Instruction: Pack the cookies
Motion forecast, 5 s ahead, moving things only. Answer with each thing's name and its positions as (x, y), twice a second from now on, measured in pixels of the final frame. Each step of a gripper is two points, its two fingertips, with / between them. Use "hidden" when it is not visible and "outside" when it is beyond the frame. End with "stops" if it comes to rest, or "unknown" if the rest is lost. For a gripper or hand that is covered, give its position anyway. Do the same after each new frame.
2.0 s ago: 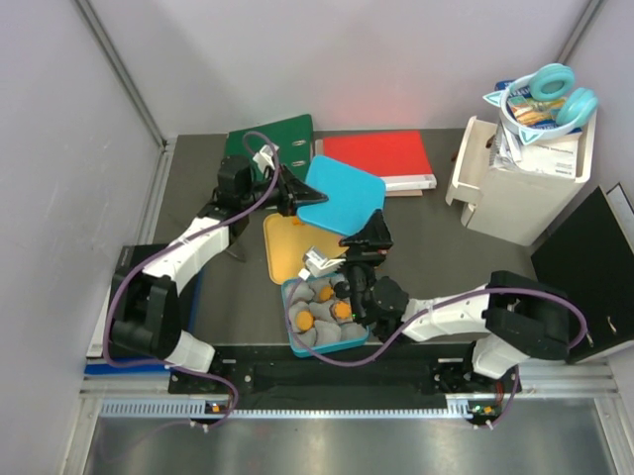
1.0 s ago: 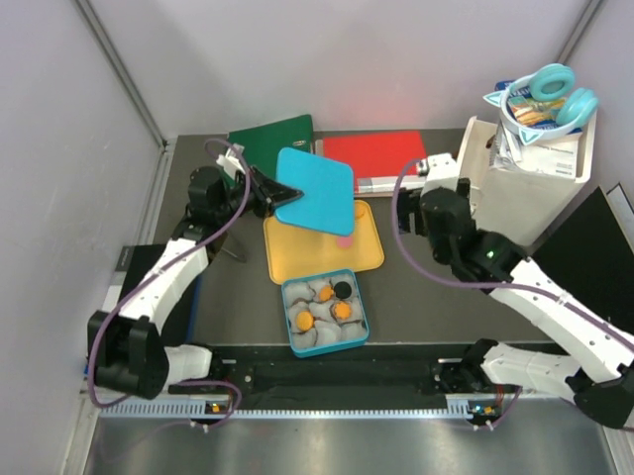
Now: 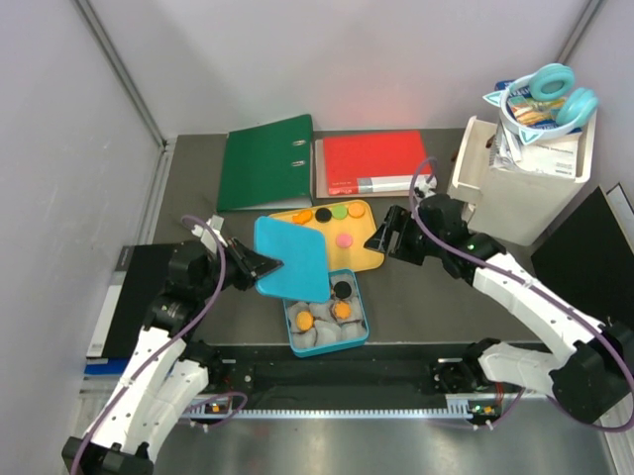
blue square tin lid: (292, 259) (292, 267) (293, 283) (296, 289) (301, 295) (301, 299) (306, 301) (311, 299) stops
robot's left gripper: (280, 263)/(281, 261) (280, 272)/(282, 270) (280, 287)/(281, 284) (282, 298)/(283, 295) (284, 305)/(286, 302) (283, 307)/(286, 303) (279, 318)/(287, 307) (264, 315)/(282, 300) (245, 298)/(265, 284) (261, 280)/(270, 273) (276, 291)/(285, 287)
robot's right gripper: (366, 244)/(389, 252) (370, 236)/(390, 249) (370, 258)/(389, 270) (370, 271)/(388, 282) (370, 276)/(389, 286) (362, 296)/(384, 300) (360, 288)/(383, 292) stops

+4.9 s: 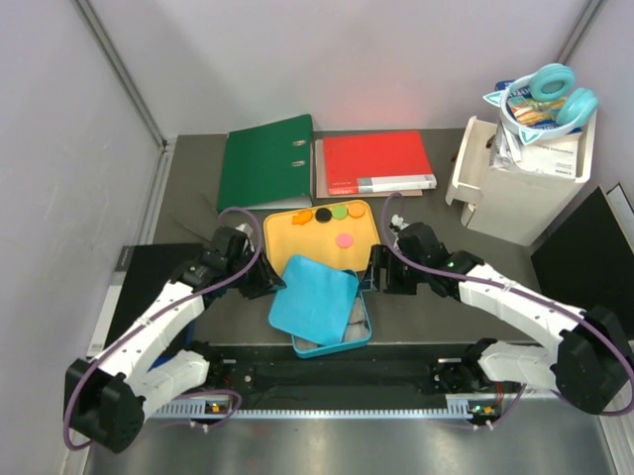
robot's left gripper: (276, 289)/(285, 285) (275, 292)/(281, 290) (274, 294)/(279, 291) (272, 290)/(285, 284) (282, 290)/(292, 284) (282, 279)/(294, 273) (273, 260)/(287, 252) (288, 244)/(300, 236) (297, 247)/(307, 242) (299, 259)/(308, 254) (299, 257)/(308, 252)
robot's right gripper: (359, 288)/(383, 290) (358, 286)/(382, 288) (358, 286)/(383, 288) (358, 281)/(383, 283) (359, 282)/(384, 284) (355, 275)/(376, 276) (342, 286)/(343, 286) (345, 306)/(346, 306) (350, 313)/(351, 313) (352, 306)/(352, 306) (366, 349)/(366, 349)

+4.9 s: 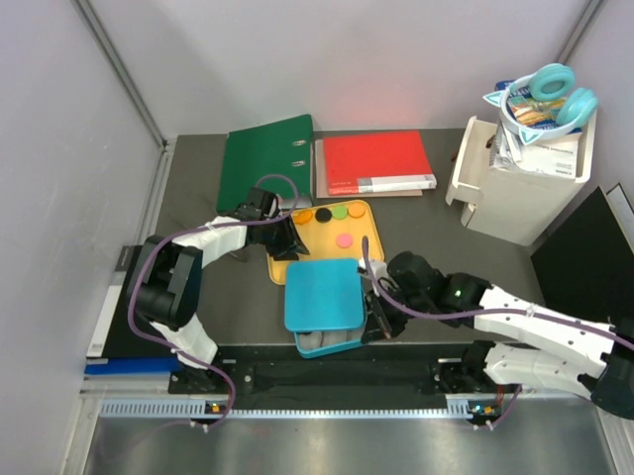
blue square tin lid: (323, 294) (323, 294) (324, 299) (326, 305) (327, 307) (327, 307) (327, 307) (329, 309) (334, 308) stops
robot's left gripper: (299, 257)/(308, 252) (299, 257)/(308, 252) (298, 266)/(307, 260) (307, 270)/(316, 265) (302, 264)/(316, 258) (273, 244)/(287, 234) (266, 291)/(279, 280) (270, 299)/(283, 289) (276, 301)/(289, 292) (278, 303)/(290, 293) (277, 308)/(289, 298)
robot's right gripper: (361, 340)/(362, 340) (374, 358)/(374, 357) (367, 348)/(368, 348) (367, 346)/(367, 346) (375, 343)/(375, 342) (350, 307)/(351, 307) (339, 310)/(339, 309) (355, 319)/(356, 319) (365, 317)/(365, 317) (379, 298)/(379, 298) (392, 320)/(392, 320)

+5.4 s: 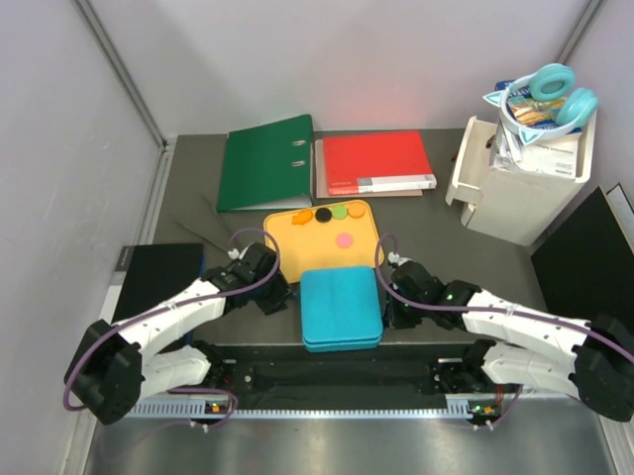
robot's left gripper: (287, 305)/(298, 296) (291, 301)/(303, 292) (266, 298)/(277, 290) (269, 306)/(269, 306) (293, 333)/(293, 333) (306, 343)/(306, 343) (303, 345)/(303, 345) (298, 355)/(298, 355) stops
robot's right gripper: (381, 324)/(382, 324) (385, 323)/(386, 323) (396, 308)/(396, 308) (364, 262)/(365, 262) (352, 276)/(353, 276) (350, 283)/(351, 282) (350, 288)/(350, 288) (340, 303)/(341, 303) (337, 302)/(337, 302) (369, 258)/(369, 258) (384, 264)/(385, 264)

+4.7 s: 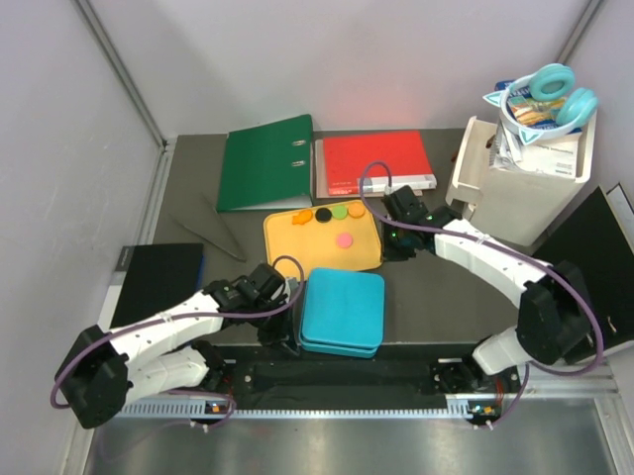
robot's left gripper: (298, 352)/(298, 352) (296, 352)/(296, 352) (298, 354)/(298, 354) (301, 352)/(301, 352) (301, 353)/(301, 353) (298, 348)/(298, 348) (296, 348)/(296, 348) (302, 345)/(302, 345) (305, 342)/(305, 342) (303, 341)/(303, 341) (302, 335)/(302, 335)
robot's right gripper: (382, 259)/(383, 259) (386, 269)/(387, 269) (382, 282)/(383, 282) (380, 284)/(381, 284) (378, 289)/(379, 289) (385, 260)/(386, 260) (356, 242)/(357, 242) (349, 251)/(350, 251) (348, 276)/(348, 276) (346, 250)/(346, 250) (364, 300)/(365, 300)

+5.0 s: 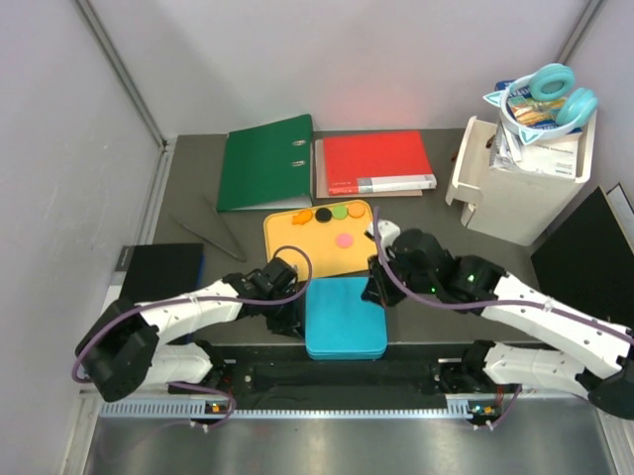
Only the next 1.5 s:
robot's left gripper: (303, 335)/(303, 335) (302, 335)/(302, 335) (299, 335)/(299, 335) (271, 297)/(302, 291)
robot's right gripper: (362, 294)/(362, 294) (356, 317)/(356, 317) (358, 325)/(358, 325) (352, 260)/(379, 253)

